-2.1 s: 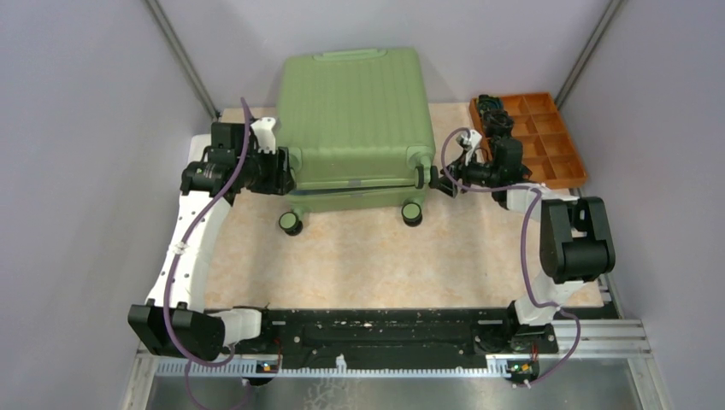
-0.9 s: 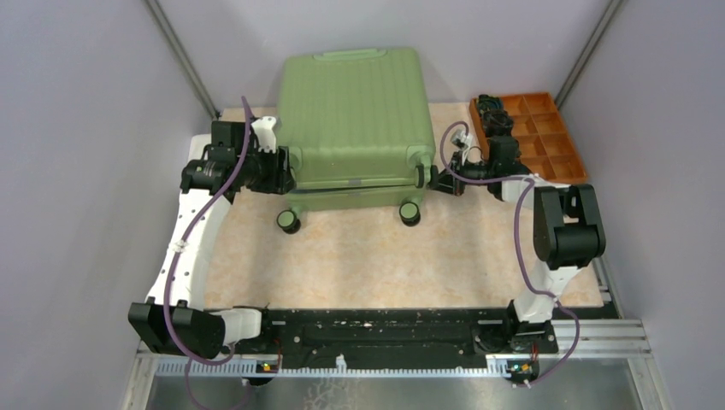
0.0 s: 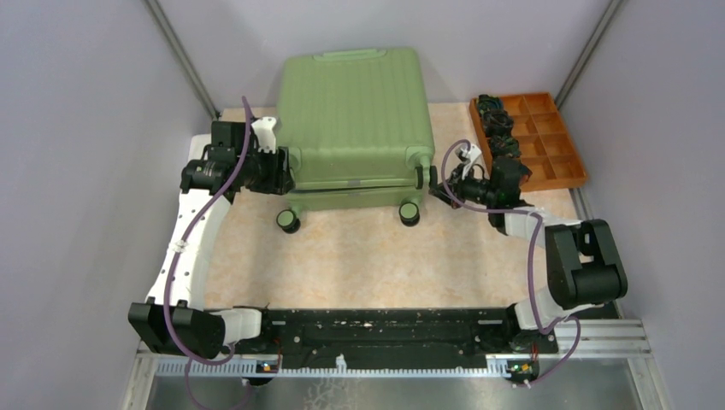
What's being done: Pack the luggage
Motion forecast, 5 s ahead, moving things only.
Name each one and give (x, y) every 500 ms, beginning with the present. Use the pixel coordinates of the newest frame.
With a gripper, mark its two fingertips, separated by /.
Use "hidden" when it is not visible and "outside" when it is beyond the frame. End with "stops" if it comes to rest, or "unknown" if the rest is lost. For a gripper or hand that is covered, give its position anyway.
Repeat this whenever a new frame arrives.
robot's left gripper: (276, 182)/(294, 185) (275, 182)/(293, 185) (275, 182)/(293, 185) (273, 187)/(291, 191) (275, 190)/(292, 193) (275, 190)/(292, 194) (275, 192)/(293, 196) (274, 187)/(302, 197) (229, 147)/(262, 154) (235, 175)/(262, 179) (262, 166)/(284, 179)
robot's right gripper: (429, 190)/(429, 190) (421, 197)/(422, 197) (408, 202)/(408, 201) (382, 203)/(382, 203) (349, 205)/(349, 205) (320, 205)/(320, 205) (298, 208)/(298, 207) (308, 239)/(329, 214) (396, 143)/(432, 142) (439, 124)/(469, 134) (430, 114)/(456, 123)

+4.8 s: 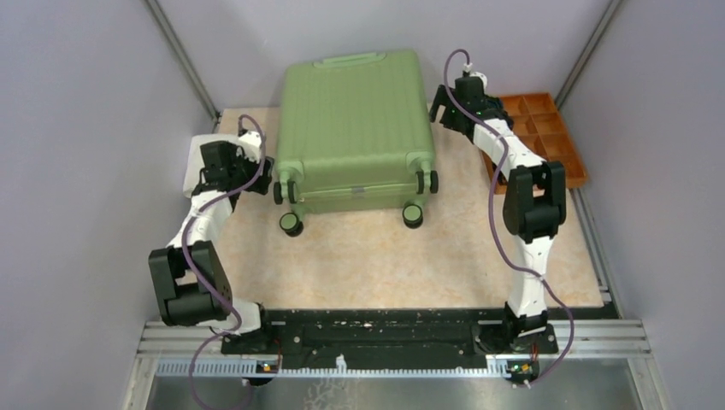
green hard-shell suitcase: (356, 135) (377, 146) (375, 148) (375, 148) (375, 148) (371, 149) (367, 150) (364, 154) stops
robot's left gripper: (251, 170)/(273, 179) (329, 201)/(340, 225) (306, 192)/(322, 218) (240, 159)/(268, 165) (238, 148)/(265, 147) (252, 134)/(276, 132) (262, 149)/(281, 155) (263, 184)/(281, 193) (258, 199)/(278, 212) (271, 197)/(289, 211) (270, 186)/(286, 194)
robot's right gripper: (427, 118)/(454, 126) (439, 102)/(465, 110) (457, 99)/(488, 107) (461, 150)/(493, 159) (436, 213)/(456, 217) (434, 200)/(451, 206) (433, 185)/(453, 190) (433, 187)/(452, 191) (440, 196)/(469, 196) (437, 223)/(459, 217) (425, 221)/(437, 214)

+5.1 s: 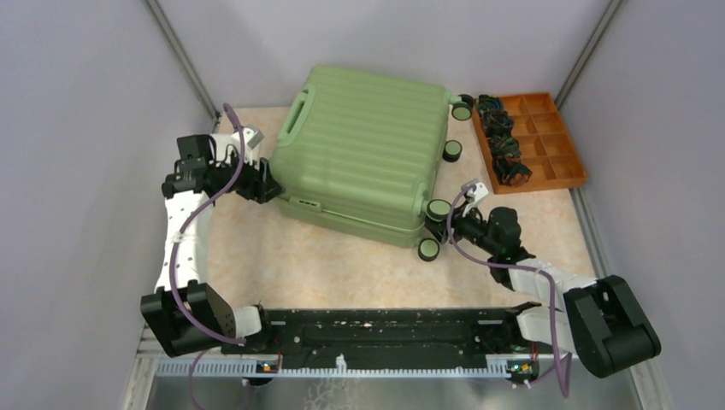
robot's left gripper: (270, 181)/(285, 189) (276, 185)/(286, 194) (284, 204)/(297, 222) (292, 192)/(303, 218) (300, 182)/(307, 206) (303, 181)/(309, 203) (303, 174)/(309, 198) (301, 145)/(310, 167) (296, 155)/(305, 181) (302, 160)/(308, 188) (305, 160)/(310, 186)
robot's right gripper: (424, 222)/(435, 215) (421, 223)/(430, 216) (423, 230)/(425, 228) (421, 231)/(430, 223) (418, 233)/(429, 225) (417, 228)/(428, 217) (417, 221)/(428, 210) (416, 213)/(423, 207) (415, 219)/(420, 214) (414, 214)/(419, 208) (414, 218)/(414, 218)

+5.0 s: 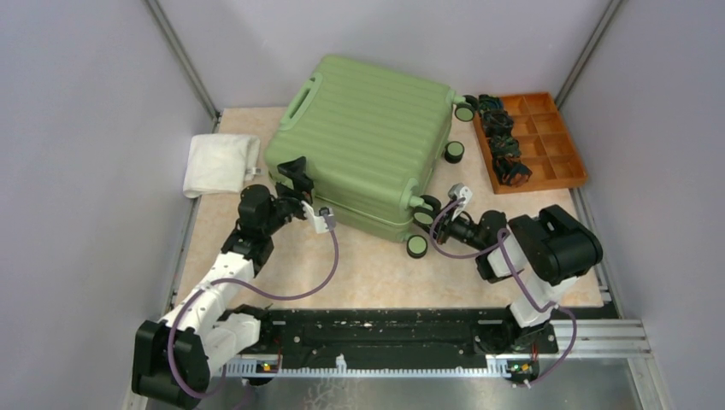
robot's left gripper: (305, 159)/(310, 186) (307, 162)/(311, 188) (301, 154)/(310, 185) (296, 160)/(306, 190) (290, 155)/(304, 186) (280, 164)/(294, 194) (290, 167)/(297, 196) (292, 157)/(299, 185) (290, 149)/(300, 175) (288, 133)/(301, 160) (242, 129)/(267, 154)
robot's right gripper: (414, 218)/(414, 218) (416, 220)/(416, 220) (414, 225)/(415, 225) (405, 234)/(405, 234) (398, 242)/(409, 229) (419, 221)/(449, 208) (416, 225)/(445, 212) (410, 231)/(436, 214) (413, 221)/(431, 208) (406, 214)/(413, 207) (406, 211)/(407, 211)

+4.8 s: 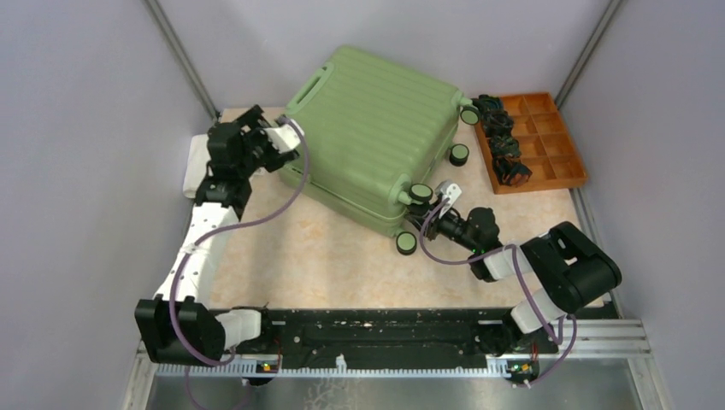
robot's left gripper: (257, 116)/(281, 144) (253, 159)/(274, 182) (279, 167)/(295, 188) (298, 170)/(310, 191) (318, 181)/(327, 202) (337, 191)/(345, 212) (350, 182)/(358, 205) (250, 119)/(281, 136) (236, 145)/(260, 150) (261, 143)/(282, 147) (272, 162)/(288, 172)
robot's right gripper: (405, 212)/(407, 210) (409, 211)/(409, 211) (410, 215)/(410, 215) (407, 218)/(407, 218) (400, 226)/(400, 226) (390, 231)/(390, 231) (369, 242)/(369, 242) (399, 200)/(402, 199) (453, 170)/(453, 171) (438, 169)/(439, 169) (437, 159)/(438, 159)

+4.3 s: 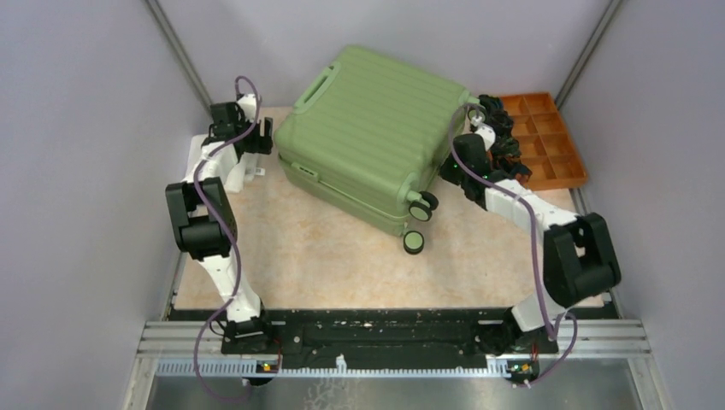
robot's left gripper: (249, 141)/(272, 144) (271, 151)/(288, 158) (273, 174)/(288, 189) (263, 178)/(284, 196) (255, 162)/(279, 179) (252, 177)/(275, 194) (261, 169)/(284, 189) (261, 166)/(286, 181) (257, 137)/(283, 150) (259, 106)/(285, 120) (284, 118)/(307, 122)
robot's right gripper: (443, 168)/(443, 168) (438, 162)/(439, 162) (434, 156)/(434, 156) (439, 155)/(447, 156) (458, 169)/(488, 177) (457, 199)/(486, 207) (452, 225)/(477, 230) (441, 229)/(462, 221) (438, 215)/(458, 198) stops

